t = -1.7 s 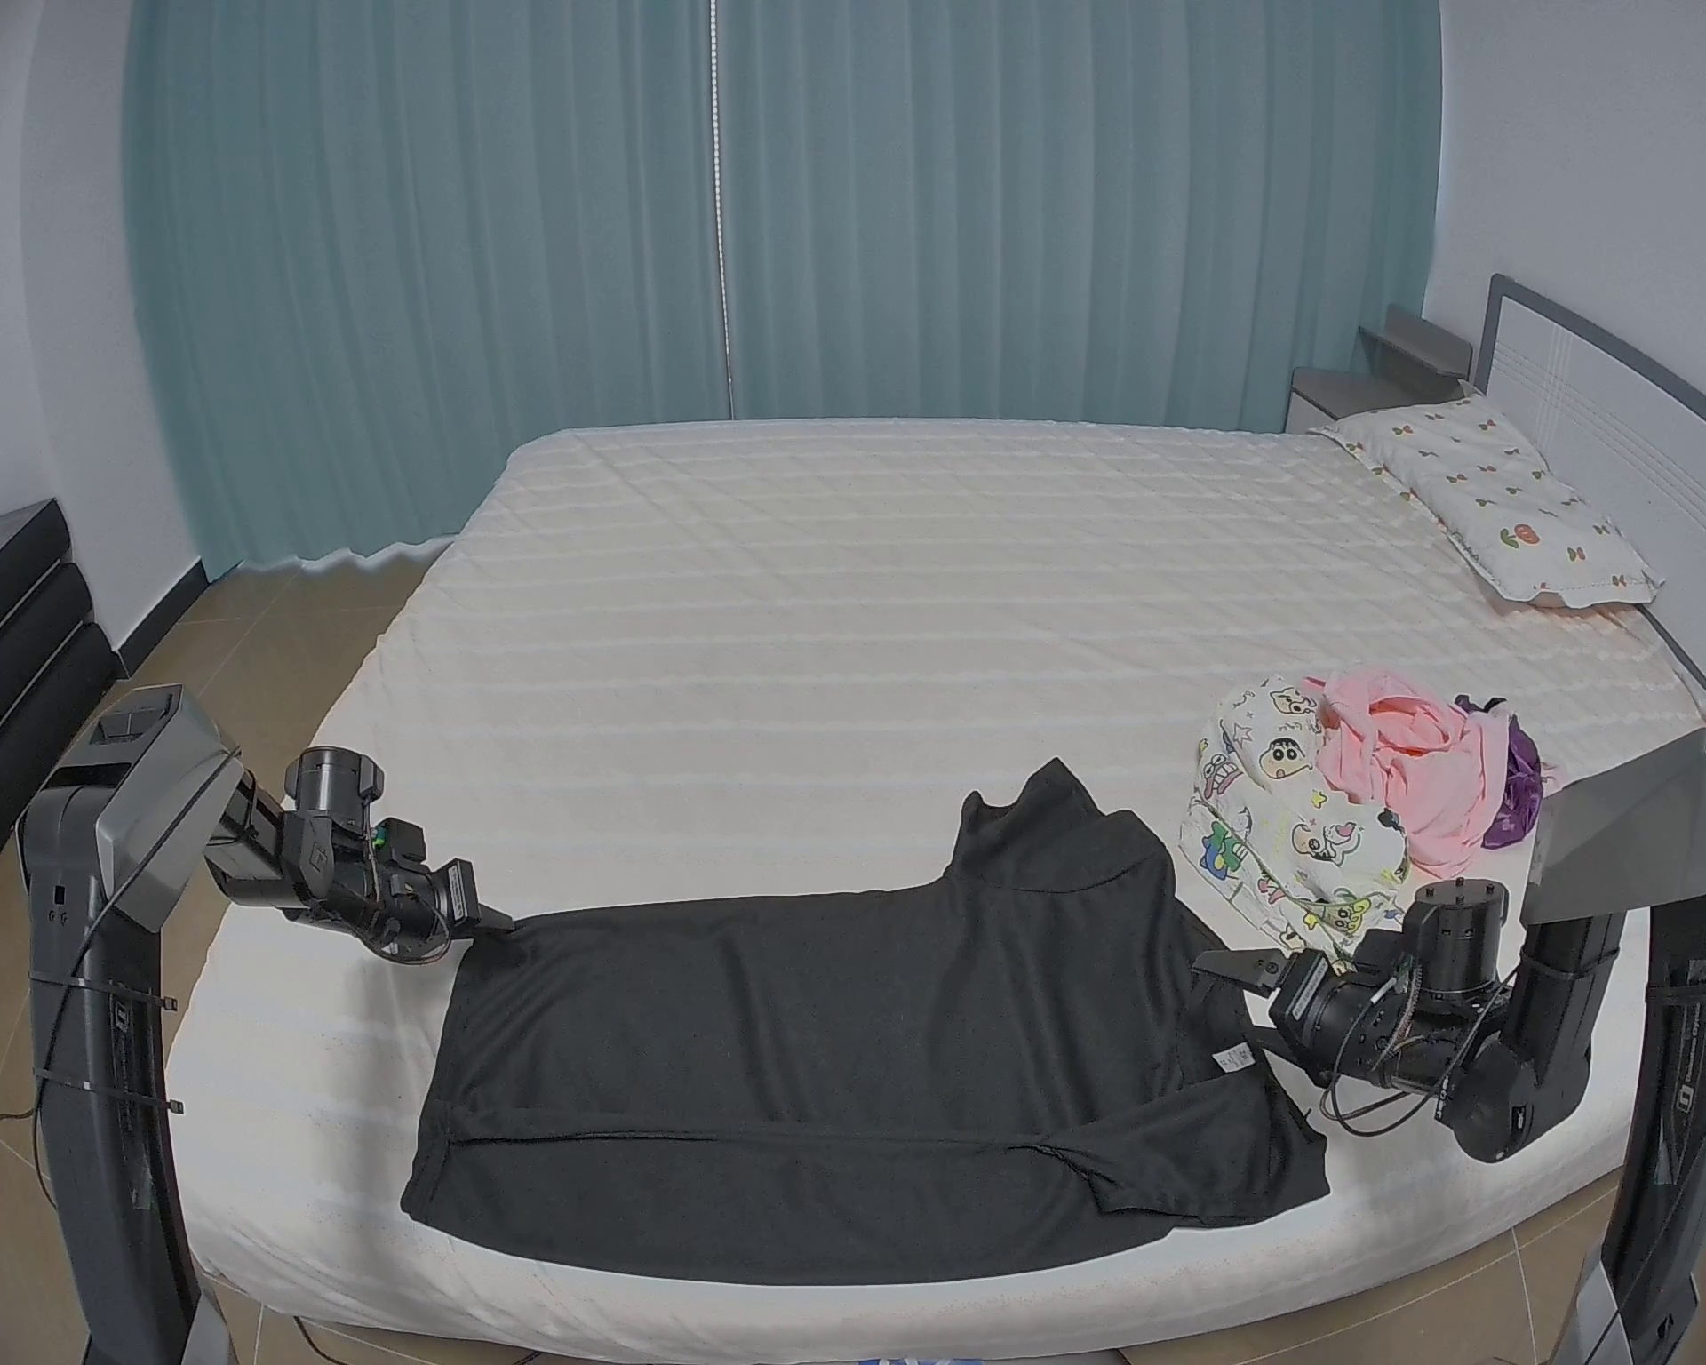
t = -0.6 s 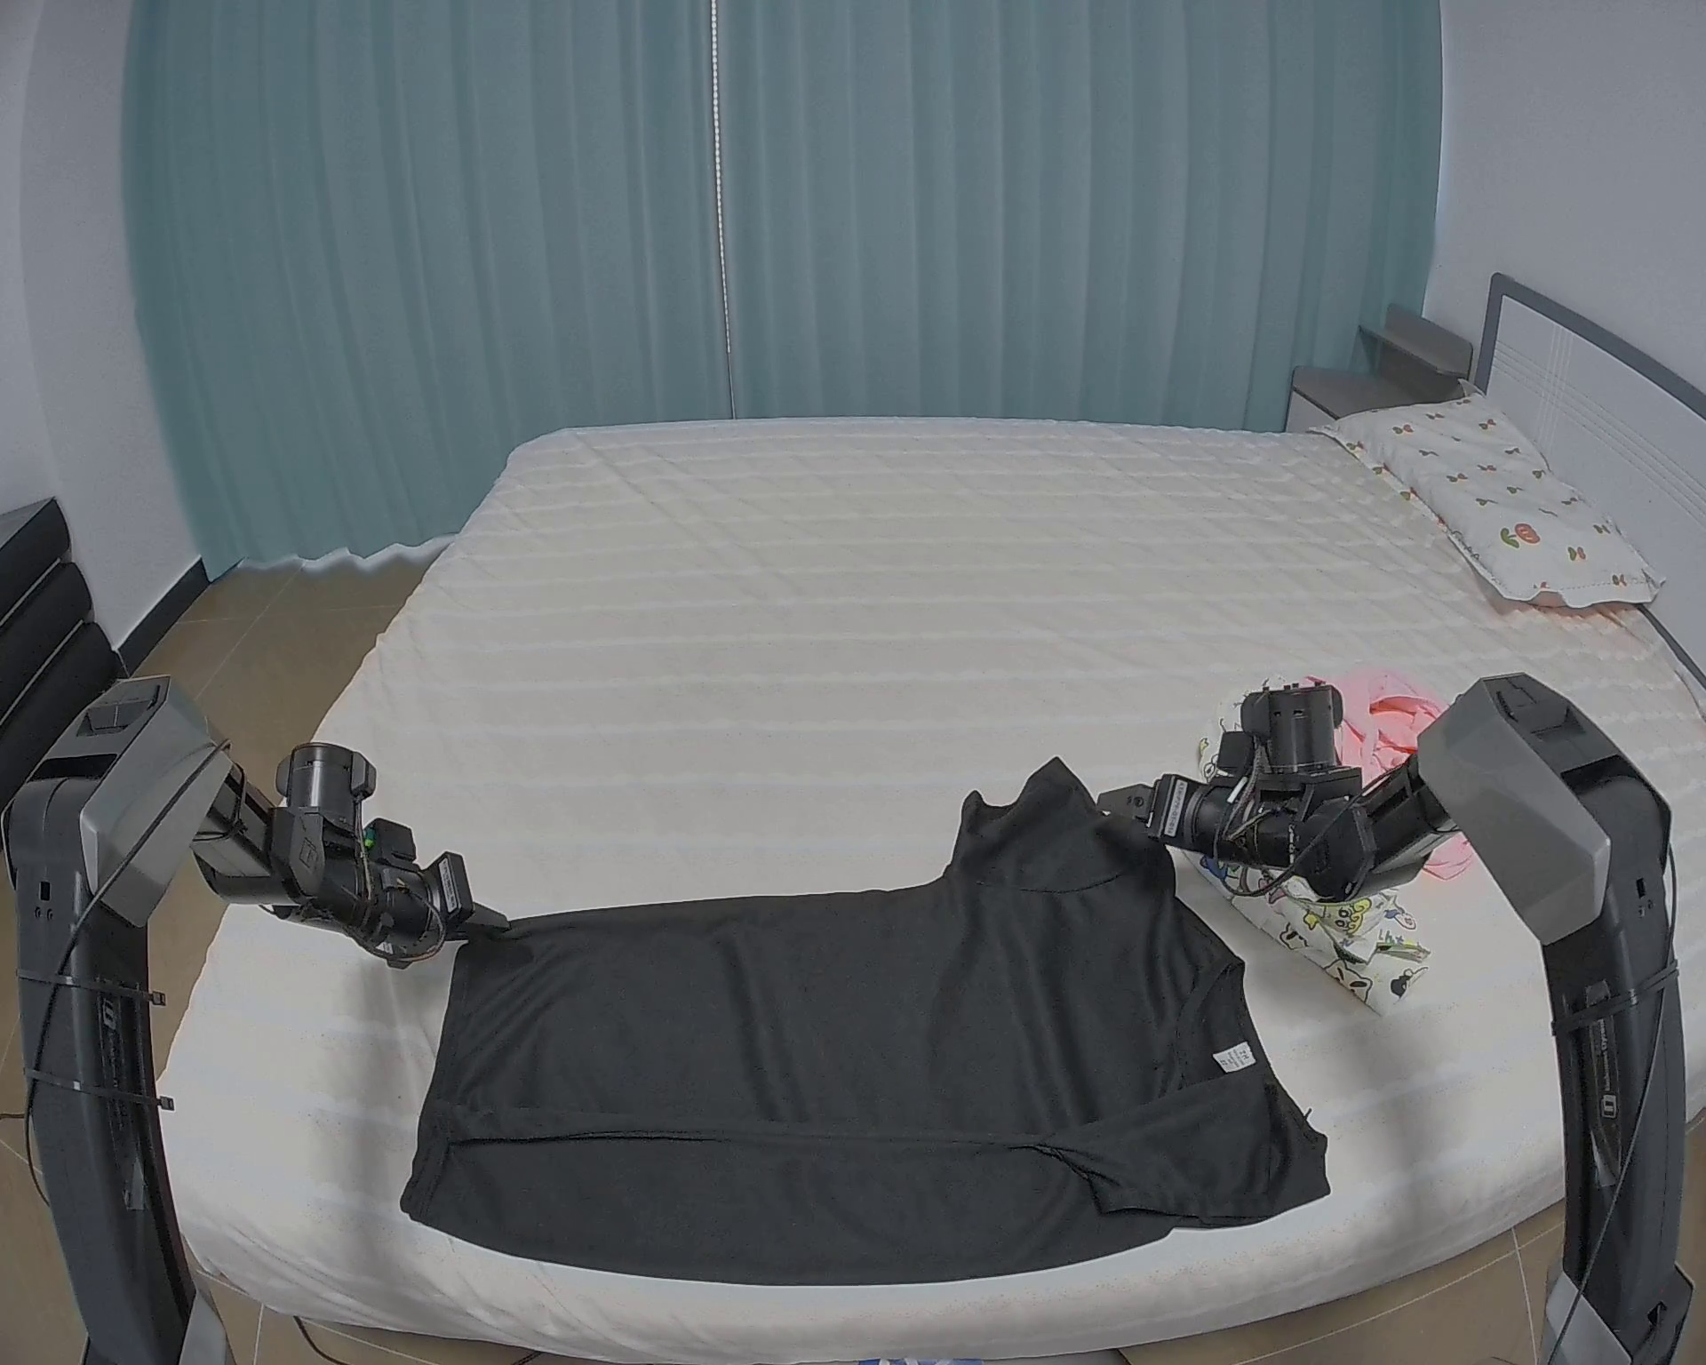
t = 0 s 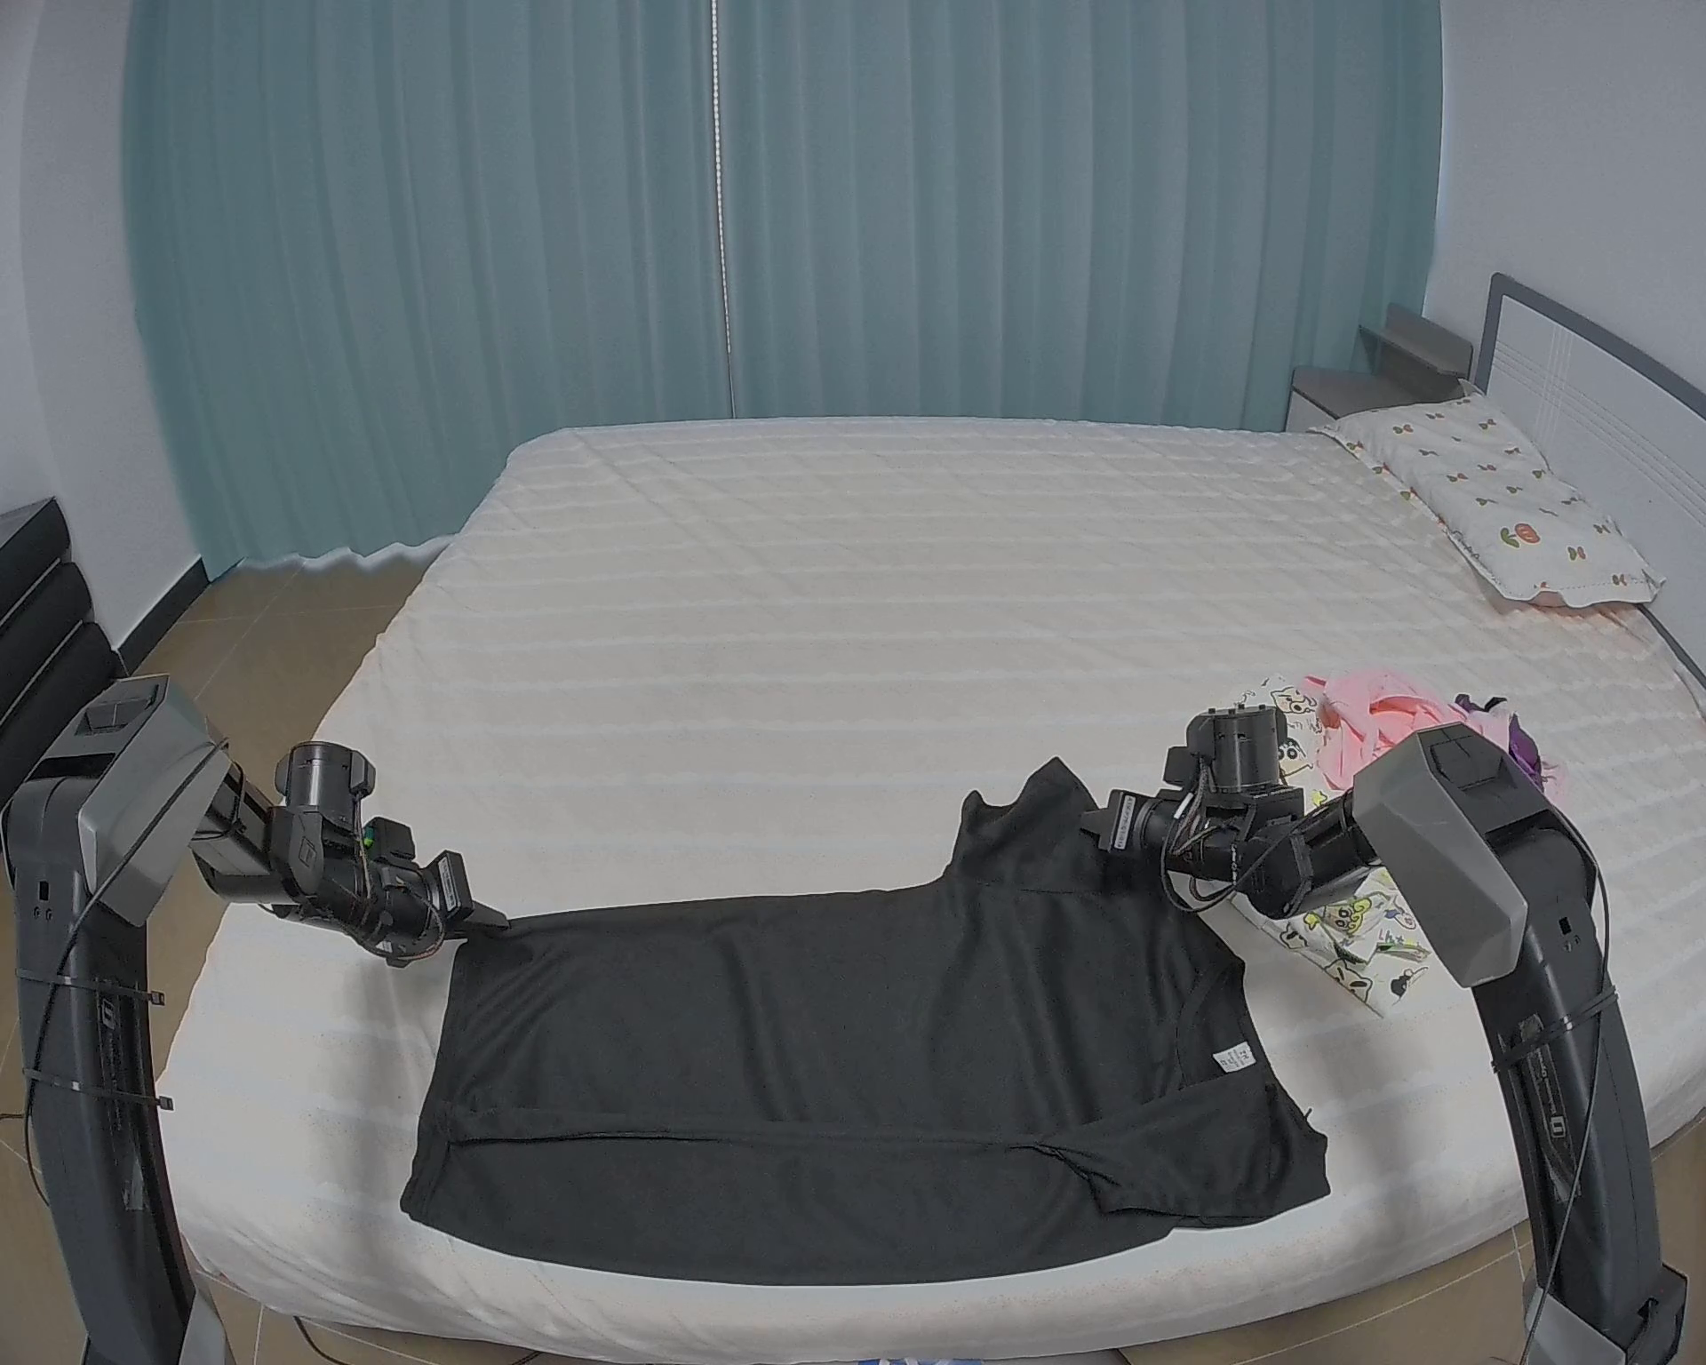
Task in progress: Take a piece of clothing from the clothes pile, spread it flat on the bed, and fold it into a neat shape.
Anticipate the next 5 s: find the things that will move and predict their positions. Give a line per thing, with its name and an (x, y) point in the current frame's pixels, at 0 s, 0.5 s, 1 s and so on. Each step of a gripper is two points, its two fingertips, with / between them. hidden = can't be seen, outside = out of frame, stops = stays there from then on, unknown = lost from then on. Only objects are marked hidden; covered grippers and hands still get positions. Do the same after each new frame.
black T-shirt: (882, 1061) (876, 1052) (871, 1041) (869, 1029) (861, 1037) (858, 1061) (853, 1042) (848, 1021) (852, 1057) (861, 1103) (868, 1114)
robot's left gripper: (502, 925)/(507, 922) (498, 890)/(502, 886) (466, 874)/(470, 871) (460, 875)/(464, 871) (446, 866)/(451, 863) (429, 921)/(434, 919) (422, 892)/(427, 890) (437, 843)/(442, 839) (433, 892)/(438, 889) (438, 989)/(443, 987) (416, 1049)/(484, 1033)
robot's right gripper: (1099, 812)/(1110, 814) (1115, 791)/(1119, 793) (1125, 765)/(1130, 767) (1148, 768)/(1153, 770) (1169, 793)/(1173, 795) (1191, 856)/(1196, 858) (1198, 785)/(1203, 787) (1207, 783)/(1212, 785) (1222, 847)/(1226, 849) (1225, 994)/(1230, 995) (1189, 1017)/(1255, 1018)

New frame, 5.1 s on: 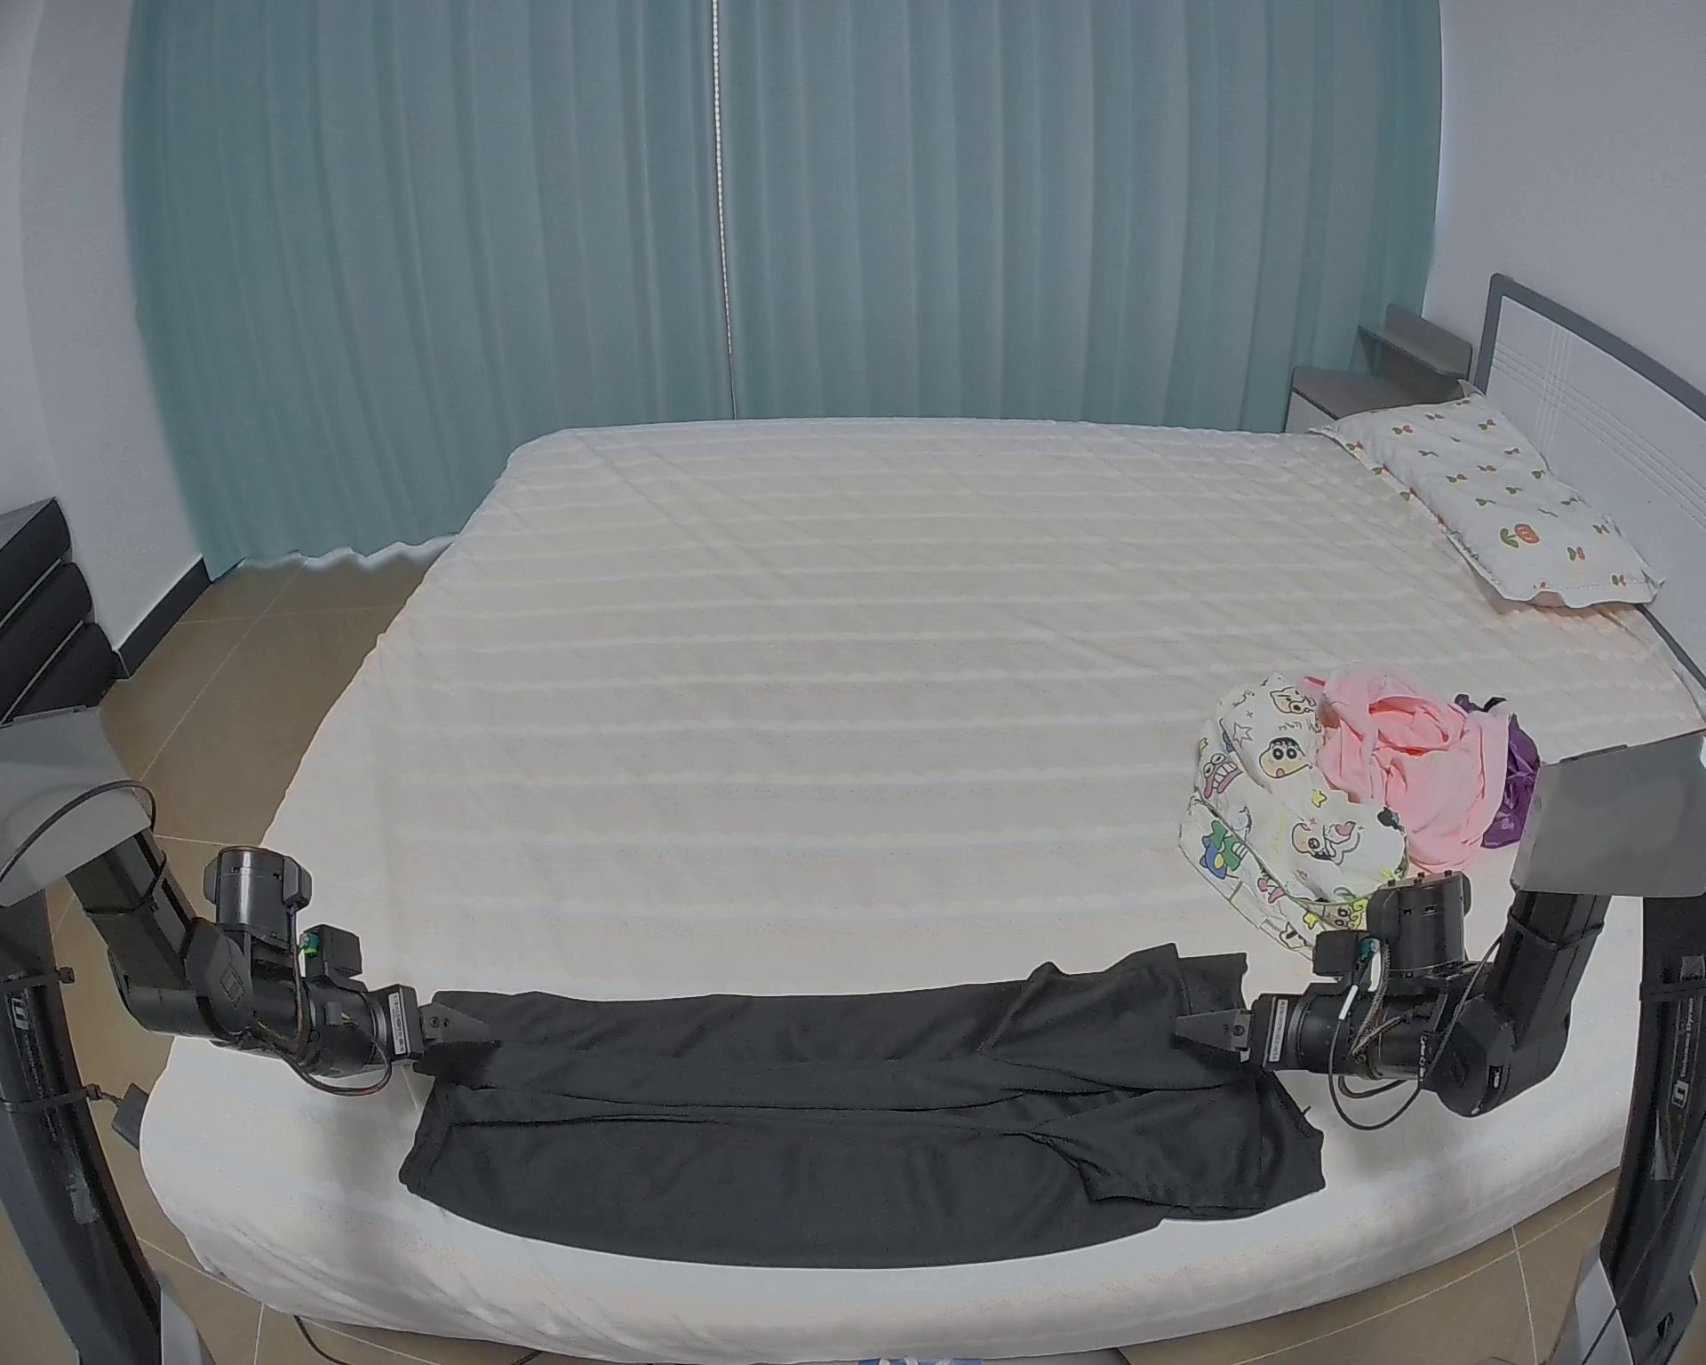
black T-shirt: (869, 1114) (869, 1114) (869, 1114) (871, 1116) (872, 1112) (872, 1098) (870, 1066) (869, 1048) stops
robot's left gripper: (409, 1054)/(489, 1035) (377, 1037)/(437, 971) (372, 1017)/(427, 943) (379, 1038)/(435, 965) (388, 1063)/(446, 991) (394, 1088)/(454, 1017) (397, 1122)/(479, 1079) (430, 1105)/(482, 1078) (425, 1135)/(430, 1133) (397, 1138)/(439, 1123) (382, 1087)/(461, 1016)
robot's right gripper: (1187, 1006)/(1266, 1012) (1177, 931)/(1249, 966) (1136, 992)/(1205, 1014) (1193, 1017)/(1197, 1018) (1205, 995)/(1239, 1007) (1227, 972)/(1285, 1034) (1239, 980)/(1291, 1042) (1233, 1001)/(1286, 1062) stops

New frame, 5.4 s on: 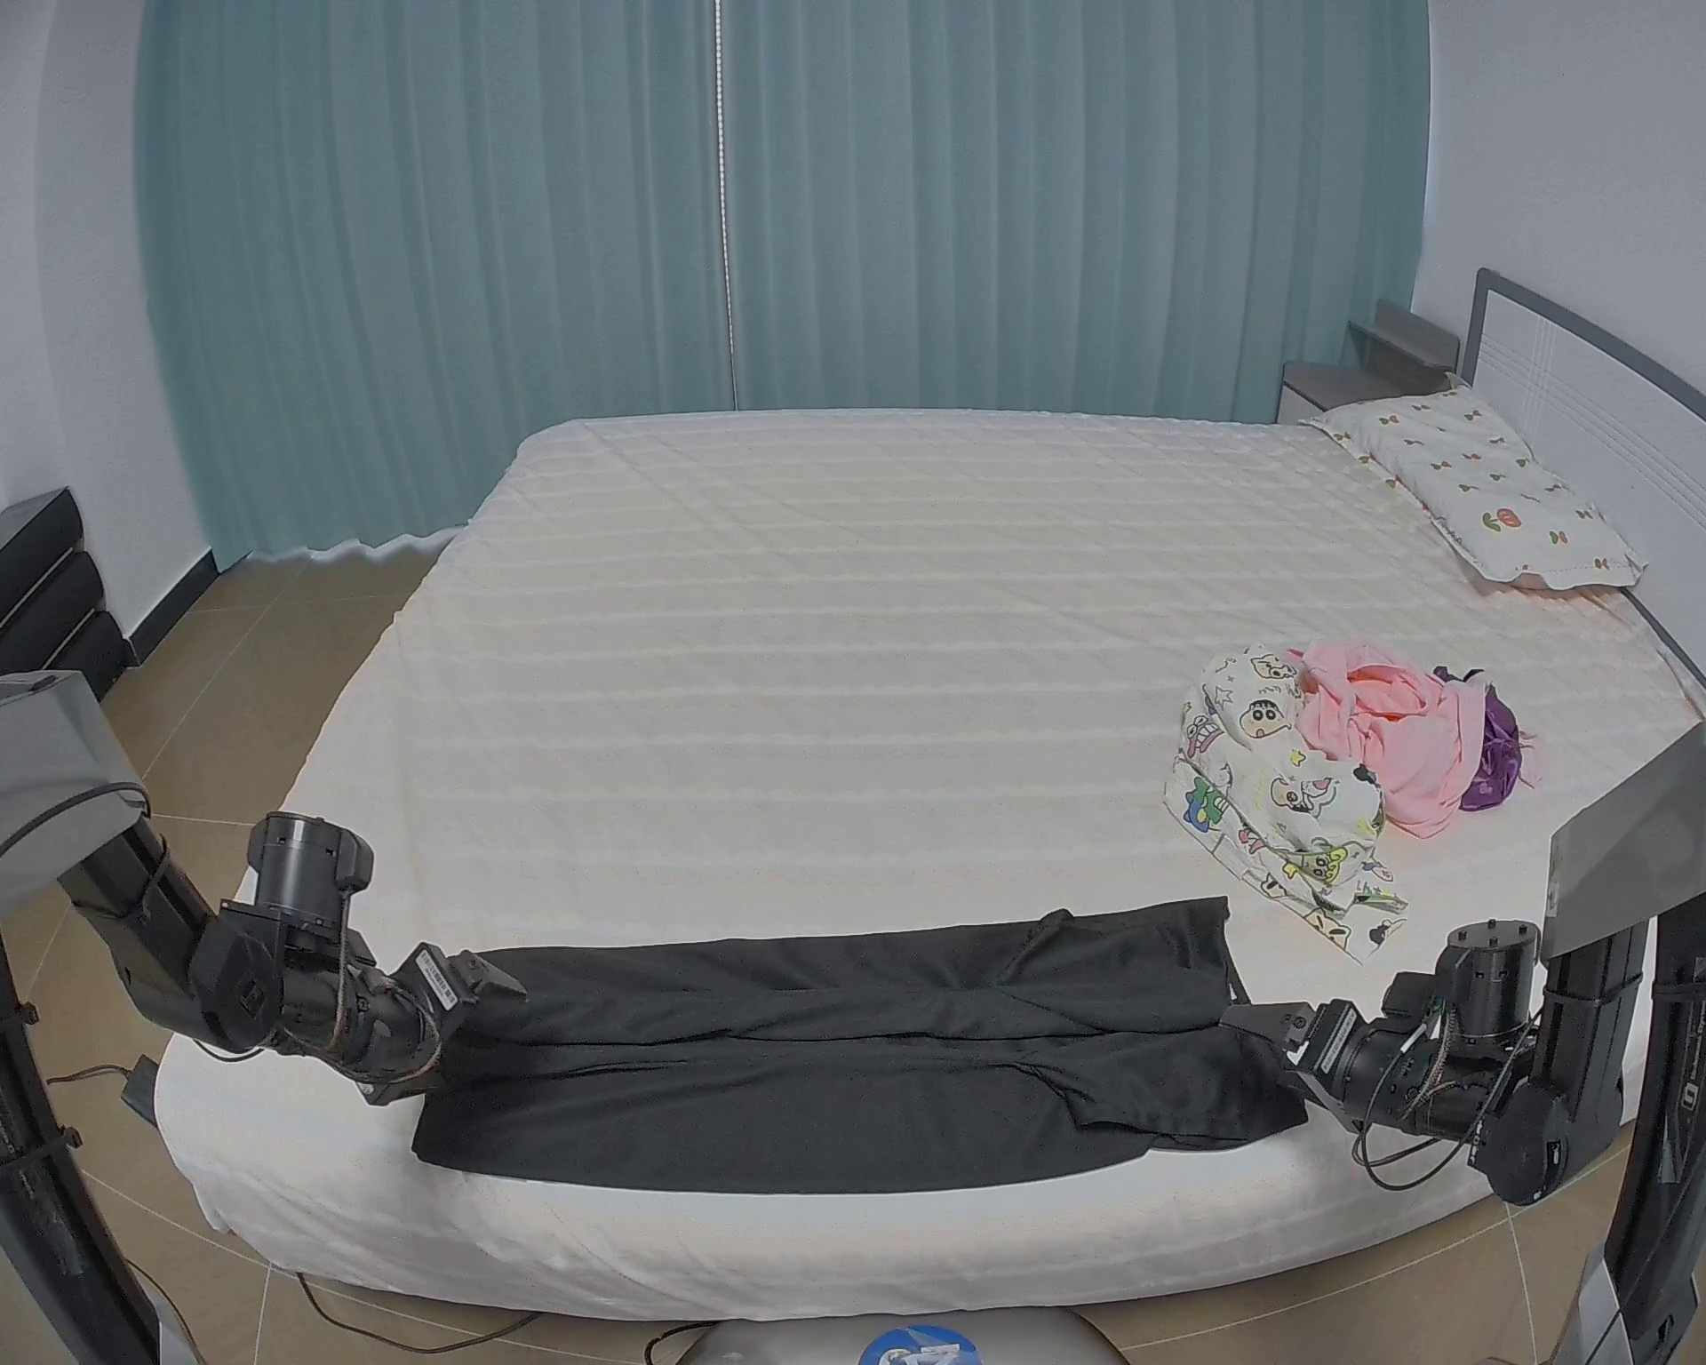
robot's left gripper: (456, 1080)/(535, 999) (467, 1074)/(554, 1002) (452, 1052)/(525, 970) (389, 964)/(445, 866) (437, 949)/(516, 886) (446, 962)/(526, 903) (450, 973)/(525, 922) (474, 944)/(479, 940) (448, 924)/(453, 919) stops
robot's right gripper: (1231, 1010)/(1284, 1070) (1229, 1014)/(1283, 1073) (1229, 1013)/(1283, 1073) (1237, 998)/(1290, 1059) (1231, 1005)/(1285, 1065) (1225, 1016)/(1280, 1074) (1224, 1016)/(1279, 1075) (1224, 1015)/(1279, 1074) (1230, 945)/(1284, 1004) (1185, 887)/(1248, 943) (1177, 857)/(1240, 911)

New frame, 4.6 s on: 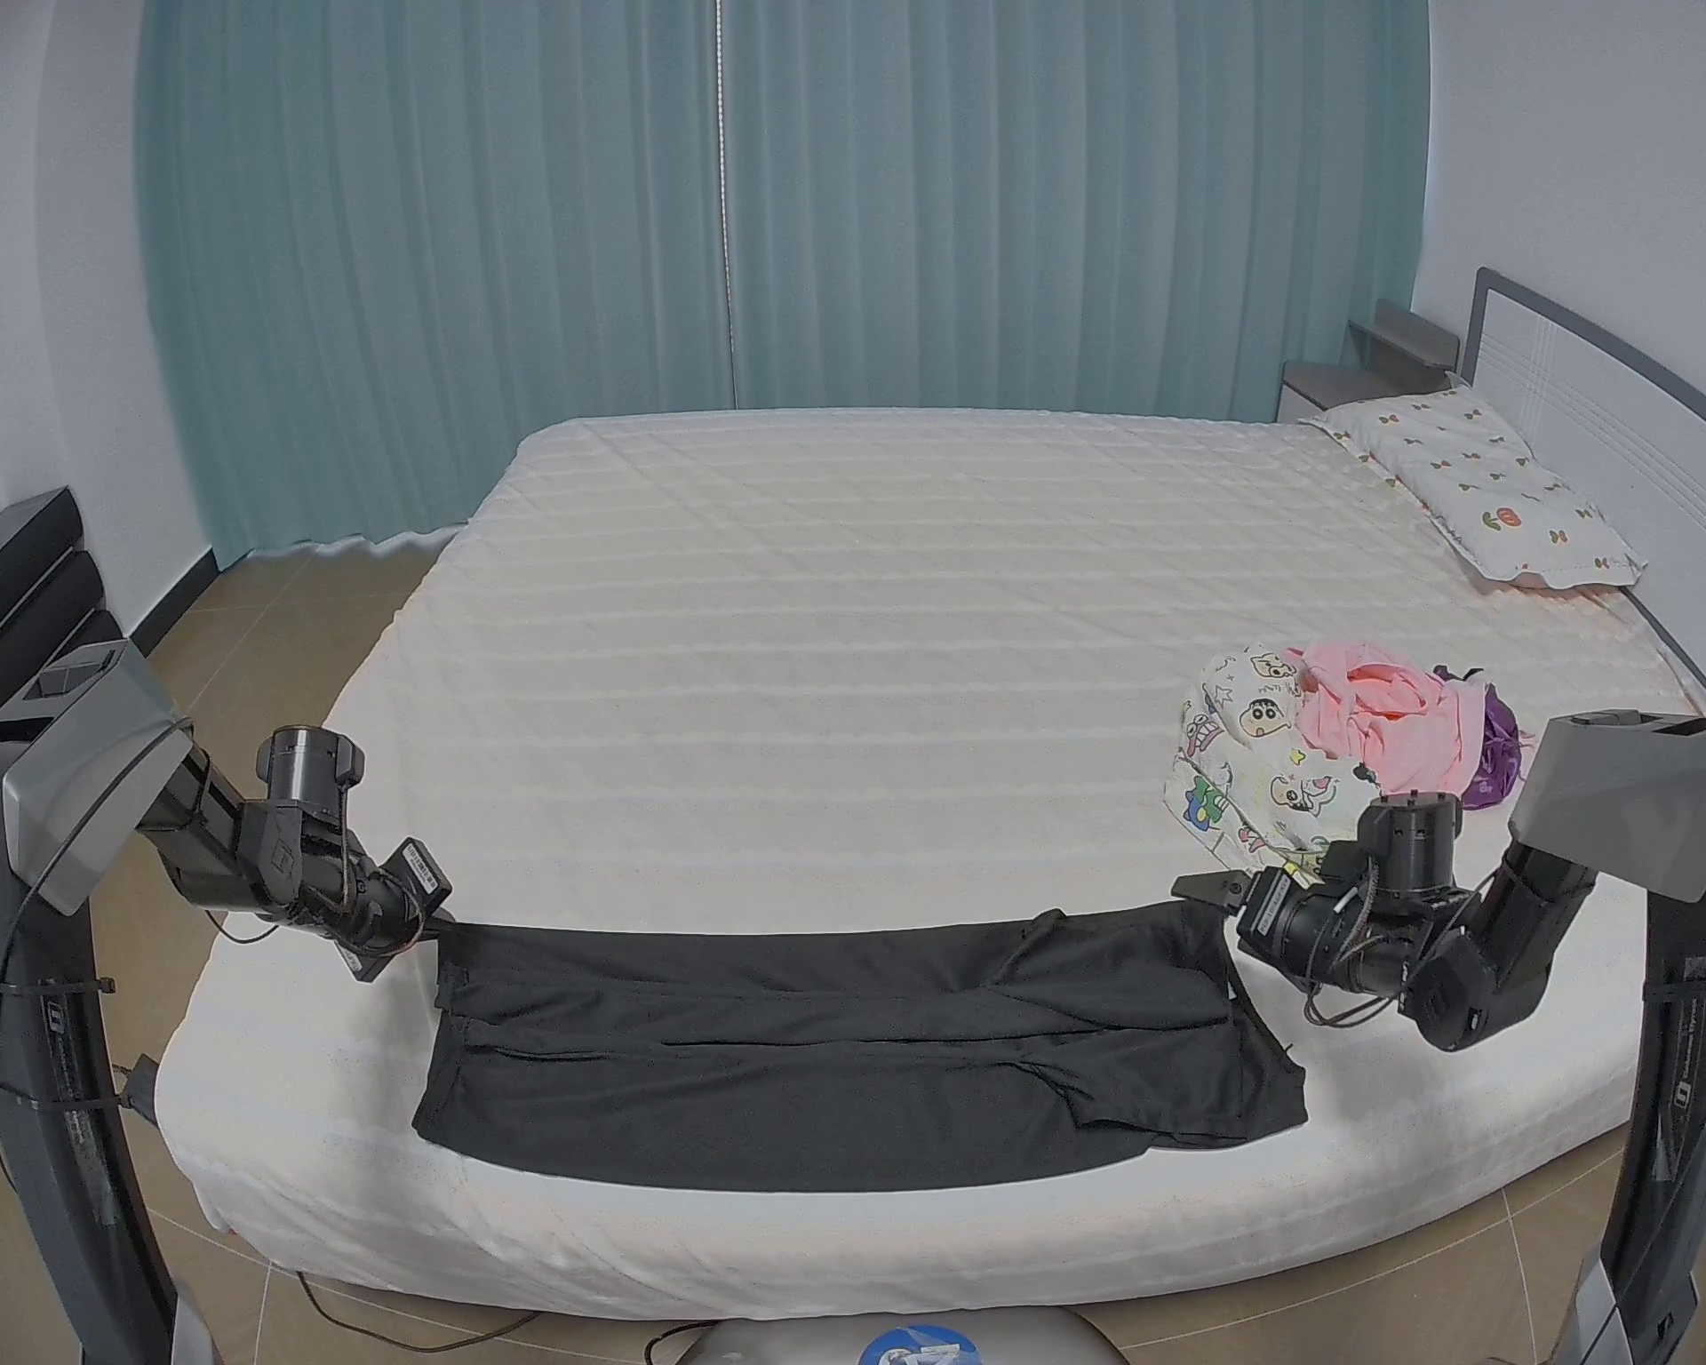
robot's left gripper: (451, 927)/(455, 923) (455, 928)/(459, 923) (453, 925)/(457, 921) (453, 924)/(456, 920) (446, 917)/(450, 913) (447, 920)/(450, 915) (420, 952)/(483, 874) stops
robot's right gripper: (1177, 875)/(1240, 931) (1177, 859)/(1241, 913) (1161, 860)/(1225, 912) (1194, 882)/(1209, 895) (1220, 881)/(1224, 885) (1227, 873)/(1231, 877) (1201, 828)/(1258, 888) (1130, 841)/(1198, 898) (1125, 878)/(1187, 926) (1184, 905)/(1188, 908) (1145, 842)/(1215, 892)

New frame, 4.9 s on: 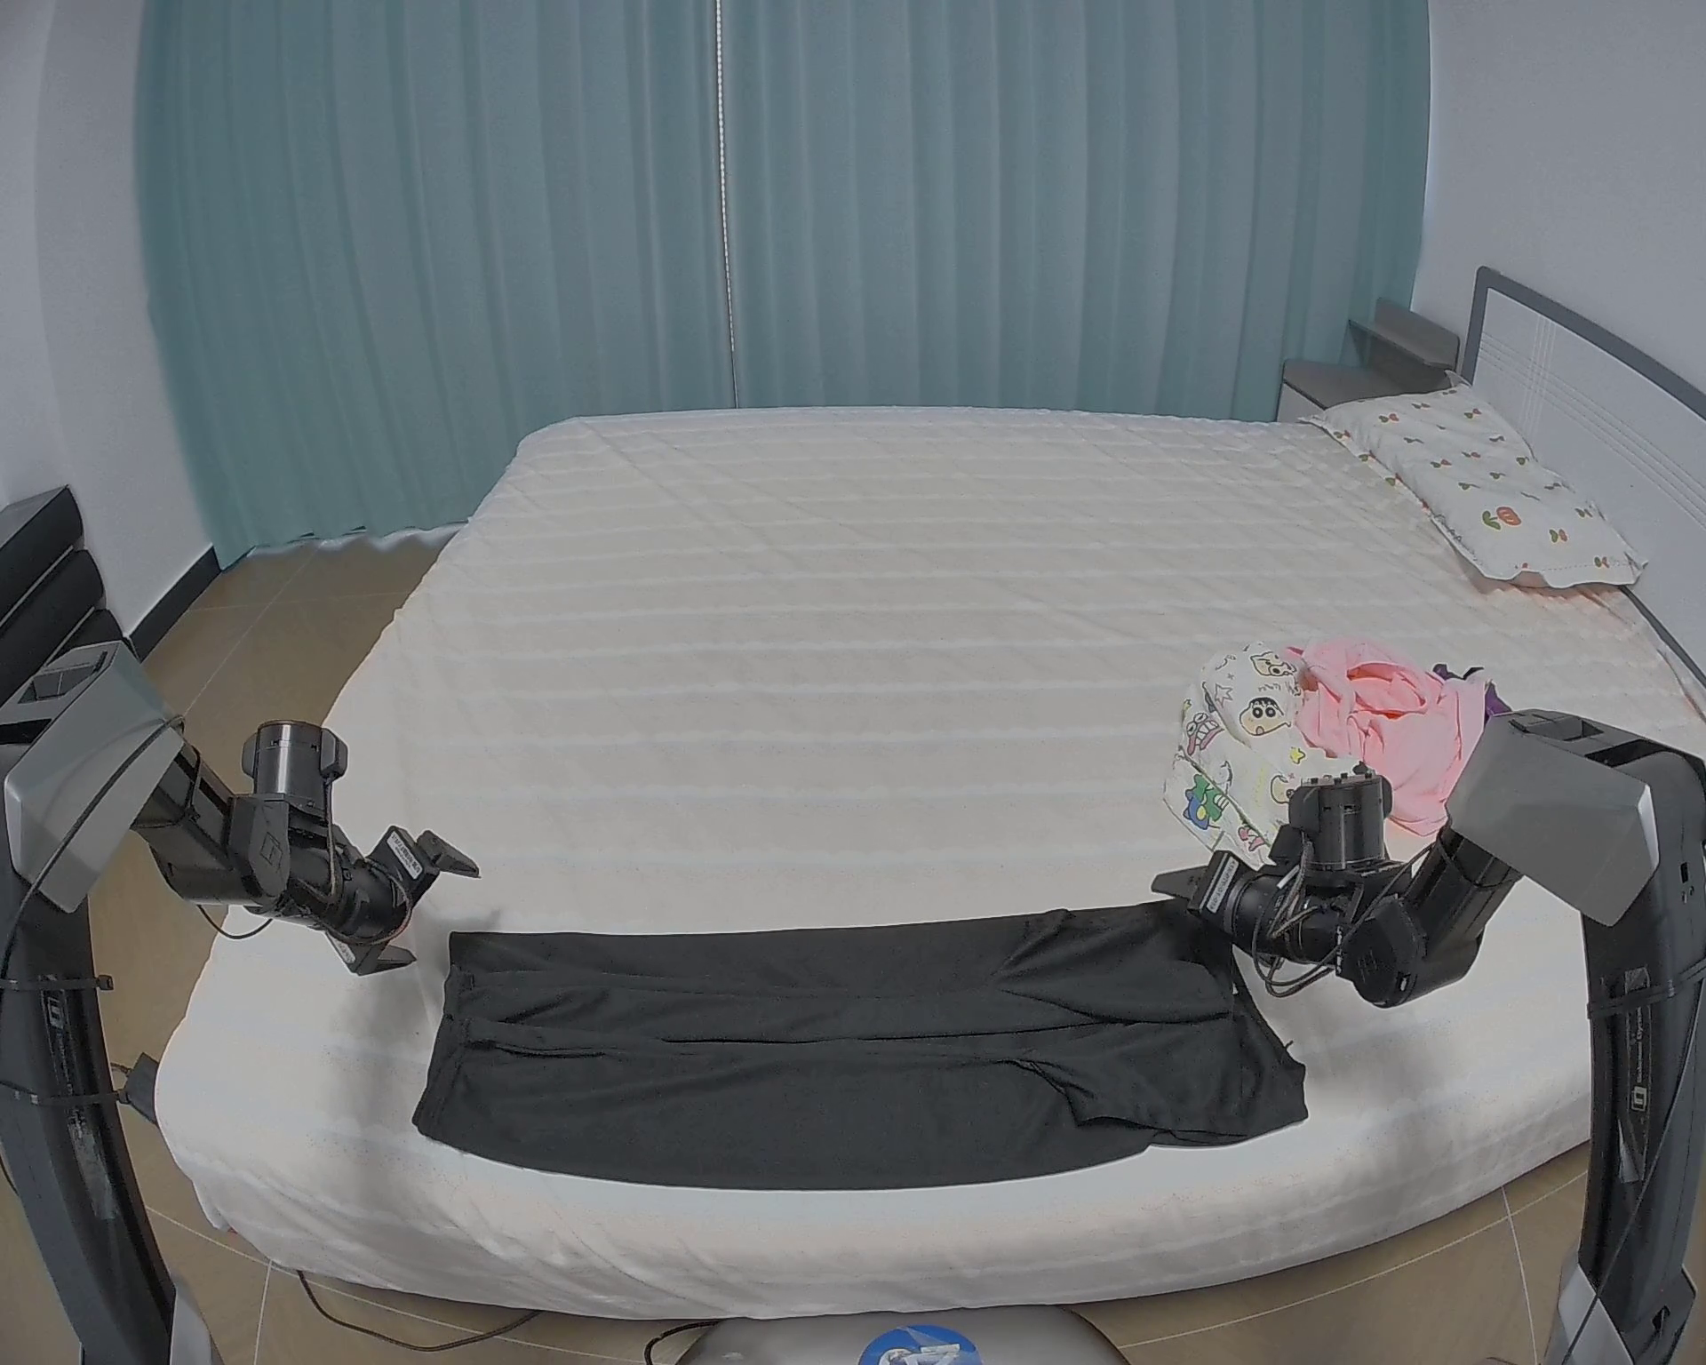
robot's left gripper: (414, 952)/(475, 871) (414, 954)/(475, 872) (414, 953)/(475, 871) (414, 953)/(475, 871) (414, 953)/(475, 871) (414, 952)/(475, 871) (417, 956)/(477, 873) (426, 955)/(485, 867) (494, 956)/(561, 861) (548, 961)/(622, 877) (560, 970)/(634, 888)
robot's right gripper: (1157, 862)/(1212, 904) (1041, 857)/(1134, 883) (999, 902)/(1090, 901) (1035, 889)/(1040, 889) (975, 872)/(1055, 873) (979, 872)/(1072, 901) (1001, 844)/(1089, 888) (1128, 894)/(1211, 955) (1178, 897)/(1260, 962) (1168, 910)/(1251, 974) (1150, 915)/(1234, 976)

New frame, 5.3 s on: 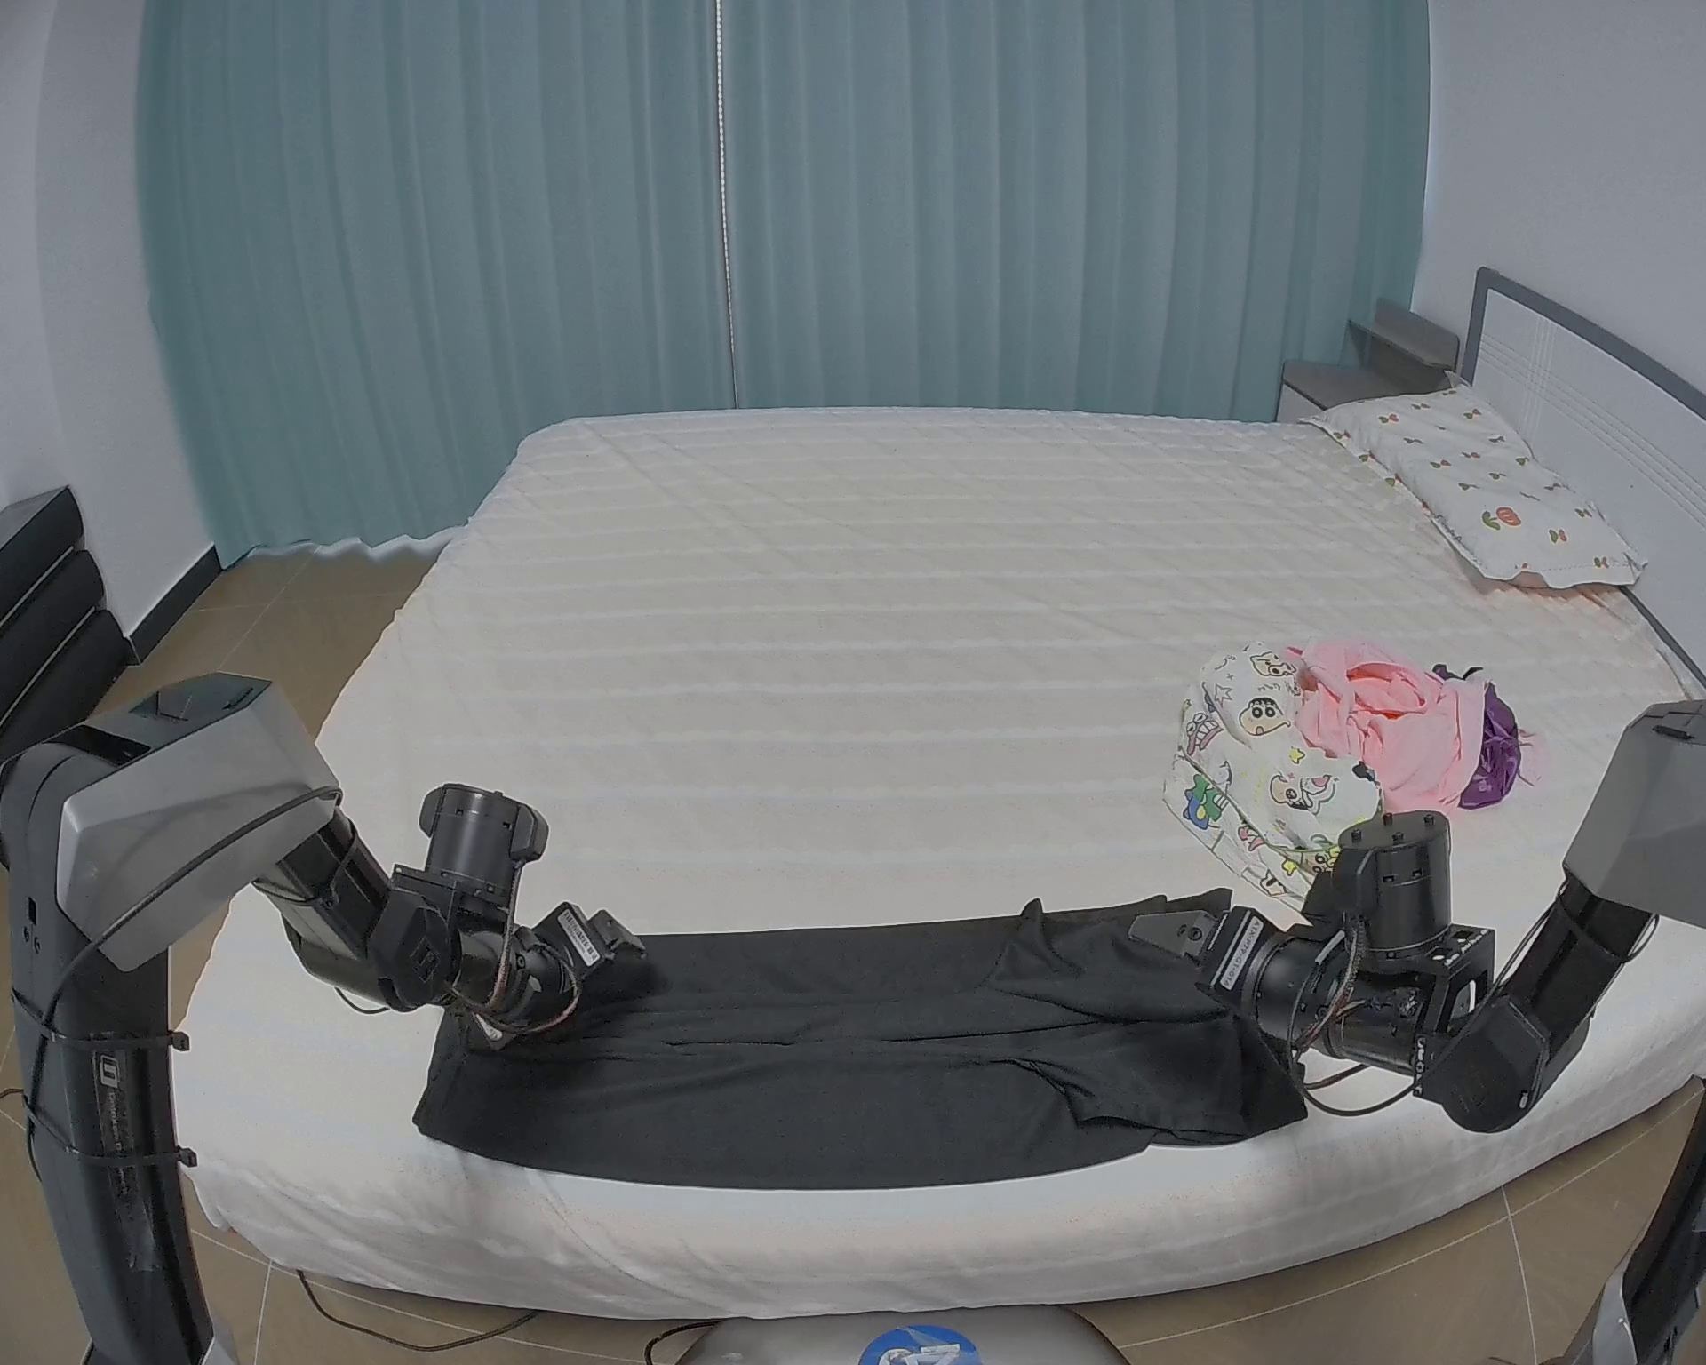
robot's left gripper: (549, 1026)/(637, 955) (517, 1031)/(611, 966) (453, 1005)/(552, 946) (515, 961)/(601, 876) (662, 977)/(754, 896) (703, 1027)/(803, 956) (678, 1060)/(785, 997) (511, 962)/(612, 909) (434, 987)/(526, 962) (438, 1014)/(530, 998) (470, 1021)/(507, 1018)
robot's right gripper: (1142, 920)/(1227, 980) (1141, 920)/(1226, 980) (1141, 918)/(1226, 978) (1142, 912)/(1227, 972) (1166, 892)/(1237, 968) (1166, 923)/(1235, 998) (1169, 926)/(1238, 1001) (1170, 932)/(1239, 1006) (1163, 942)/(1233, 1015) stops

